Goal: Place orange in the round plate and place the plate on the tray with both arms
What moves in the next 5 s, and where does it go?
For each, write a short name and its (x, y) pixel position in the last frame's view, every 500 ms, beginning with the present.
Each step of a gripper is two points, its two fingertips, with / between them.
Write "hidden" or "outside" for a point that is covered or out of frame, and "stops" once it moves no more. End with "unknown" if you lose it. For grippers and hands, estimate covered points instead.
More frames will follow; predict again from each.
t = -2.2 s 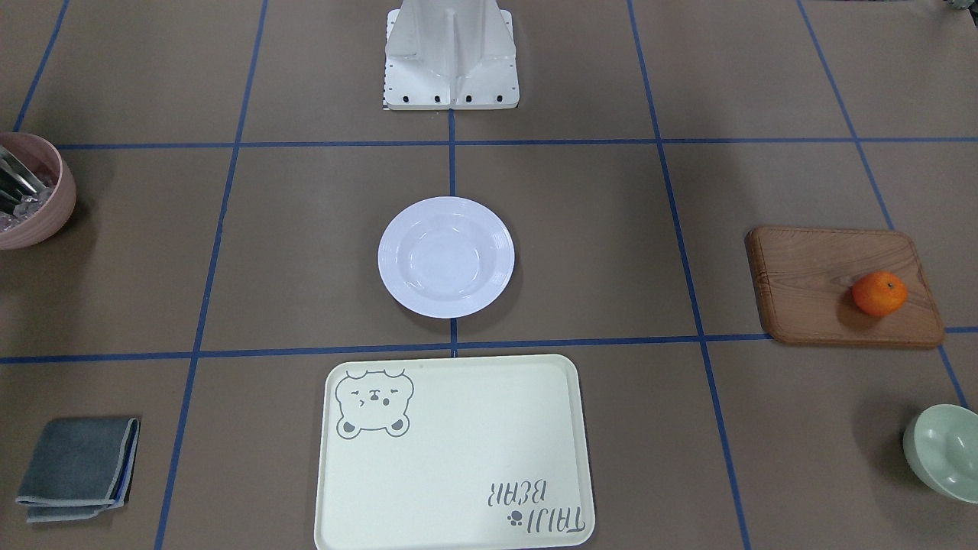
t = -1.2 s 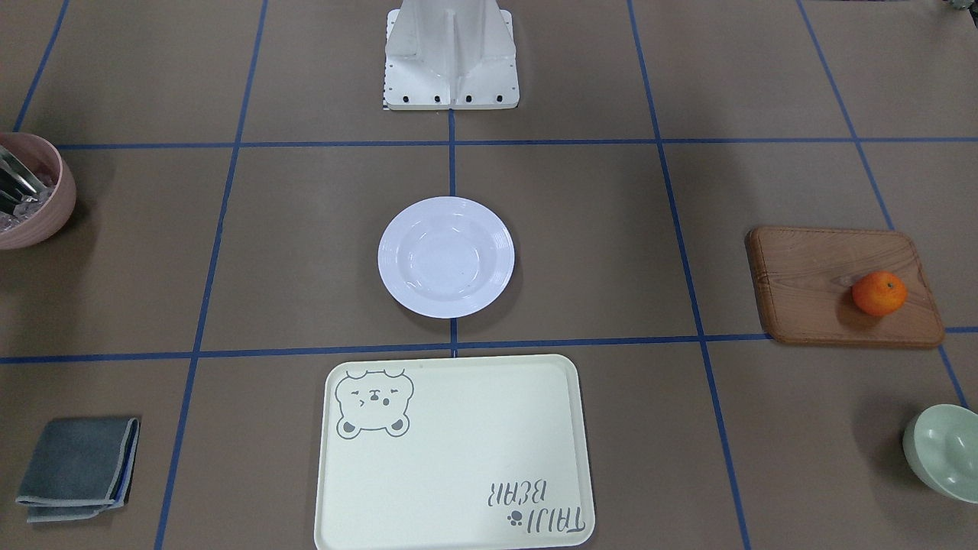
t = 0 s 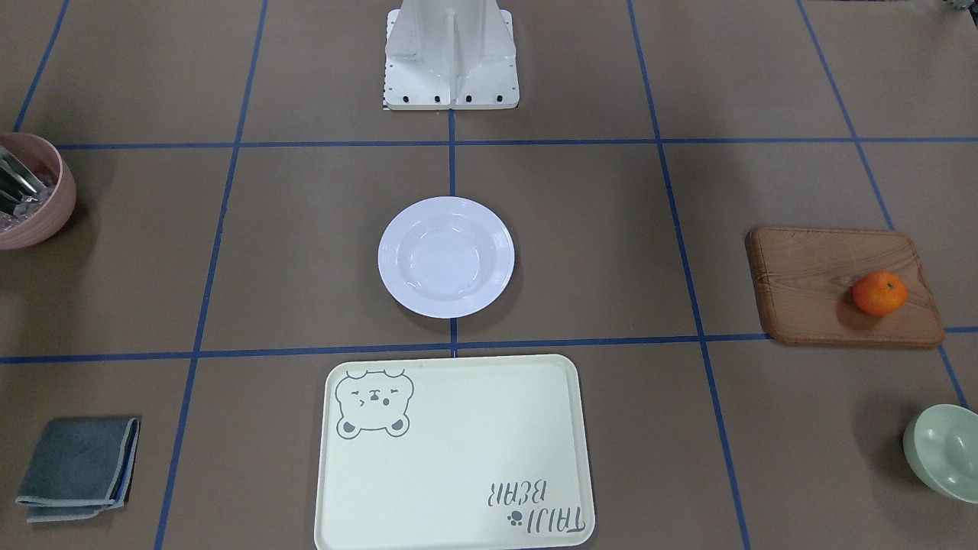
orange: (879, 293) (879, 293) (879, 293) (879, 293) (879, 293) (879, 293) (877, 293) (876, 293) (871, 297) (862, 304) (734, 290)
robot's left gripper: outside outside outside/(956, 241) outside/(921, 282) (936, 296)/(879, 286) (916, 295)/(861, 285) (913, 298)/(859, 288) (904, 300)/(851, 291) (898, 300)/(853, 292) (883, 309)/(841, 304) (782, 306)/(738, 306)

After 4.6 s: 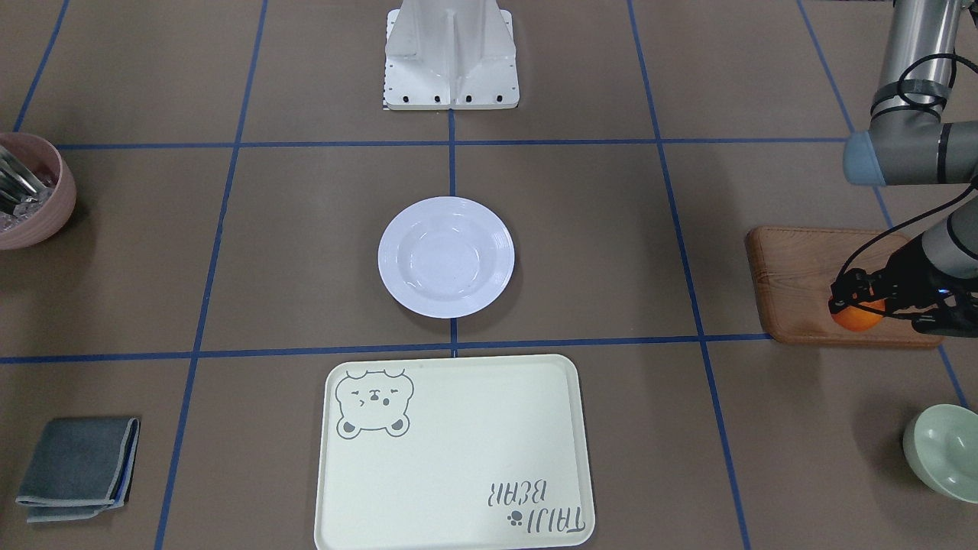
orange: (857, 309) (711, 287) (564, 265) (505, 256) (471, 251) (446, 248) stops
robot's left gripper: (877, 311)/(835, 307) (755, 302)/(710, 303) (585, 263)/(540, 268) (491, 249)/(448, 254) (475, 243)/(434, 247) (470, 247)/(429, 251) (470, 252)/(429, 256) (472, 252)/(422, 256) (500, 248)/(446, 251) (629, 239)/(573, 236) (712, 244)/(654, 239)
robot's right gripper: outside outside outside outside outside outside outside outside outside (45, 254)/outside (210, 255)/(160, 267)

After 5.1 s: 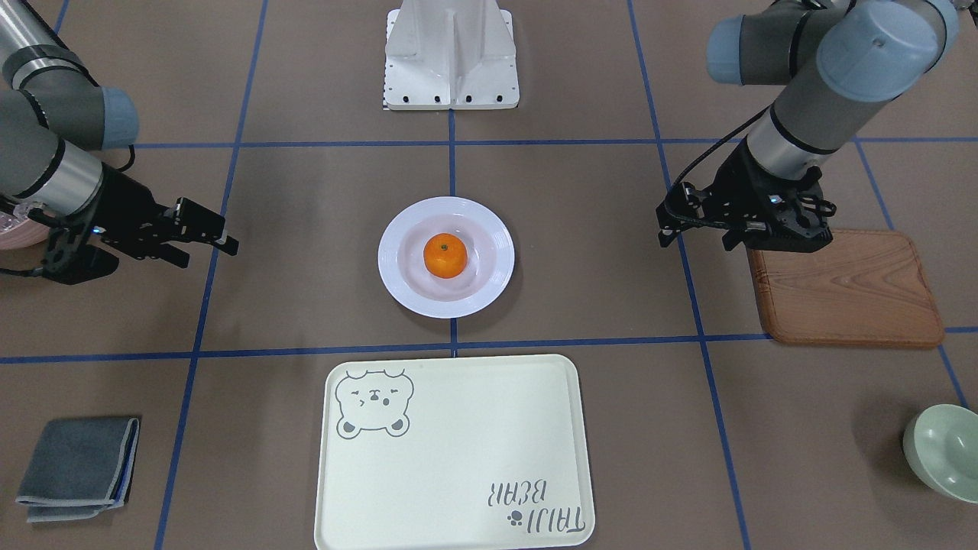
robot's left gripper: (724, 246)/(665, 242) (770, 254)/(710, 251) (780, 257)/(720, 254) (783, 259)/(723, 258) (784, 260)/(724, 258) (790, 261)/(729, 259) (795, 261)/(734, 261) (796, 261)/(735, 260) stops
robot's right gripper: (235, 249)/(189, 261) (304, 226)/(267, 240) (328, 222)/(303, 237) (367, 212)/(346, 229) (381, 217)/(360, 232) (393, 225)/(372, 239) (400, 227)/(379, 241) (408, 229)/(388, 242) (412, 230)/(395, 241) (413, 233)/(400, 240) (409, 236)/(408, 237)

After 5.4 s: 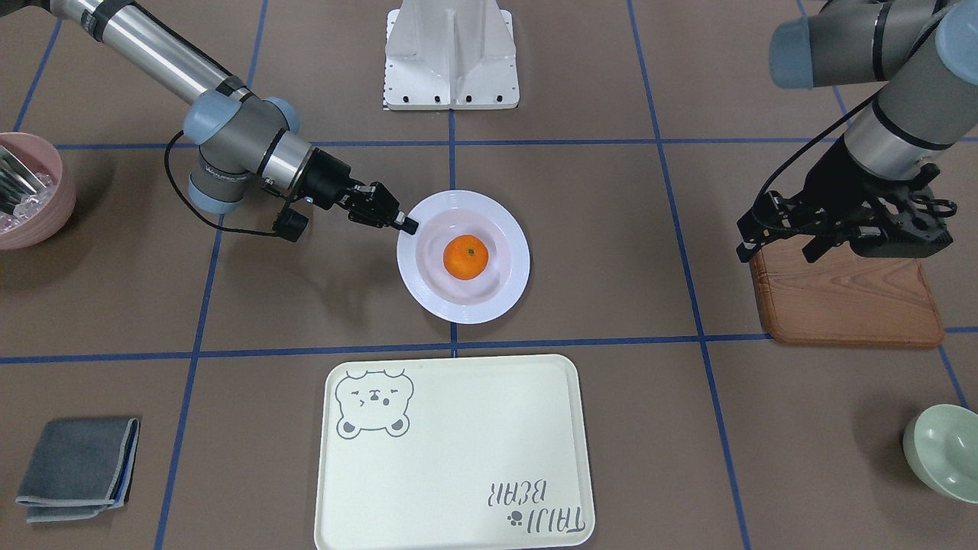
orange: (466, 257) (475, 275) (478, 310) (467, 378) (456, 446) stops
white round plate: (463, 257) (466, 268) (465, 297) (457, 361) (449, 425) (449, 436) stops
robot's left gripper: (804, 258)/(743, 257) (805, 258)/(743, 257) (808, 256)/(746, 255) (808, 244)/(745, 243) (809, 242)/(745, 242) (809, 241)/(745, 241) (810, 240)/(747, 240) (814, 241)/(751, 241) (816, 242)/(752, 241) (867, 248)/(798, 241) outside/(910, 231)
robot's right gripper: (413, 230)/(412, 231) (415, 225)/(415, 225) (411, 260)/(411, 260) (416, 329)/(415, 329) (414, 372)/(413, 371) (420, 379)/(419, 379) (422, 341)/(416, 336) (400, 267)/(386, 271) (315, 309)/(274, 320) (114, 337)/(49, 361) outside

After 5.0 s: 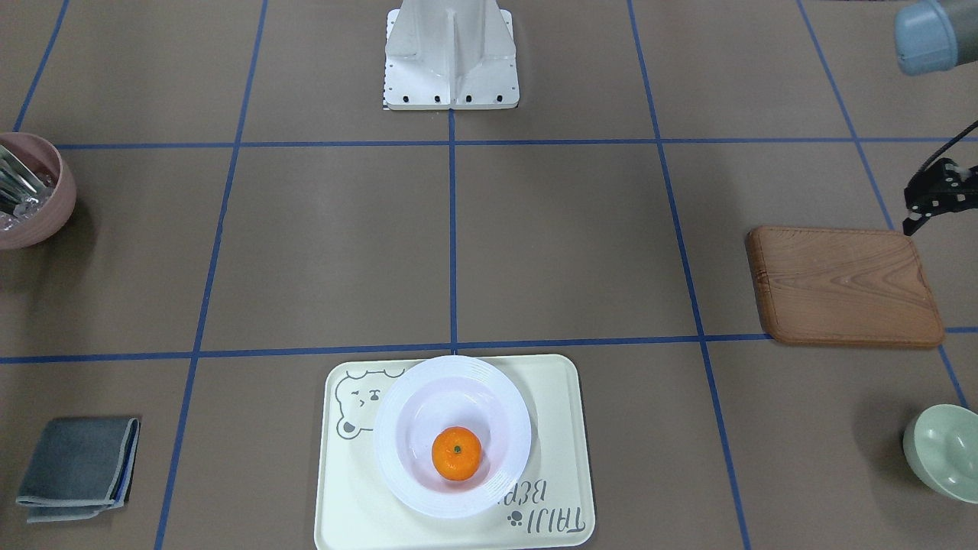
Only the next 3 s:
robot's left gripper: outside/(909, 231) outside/(973, 218) outside/(971, 208) outside/(954, 201) stops

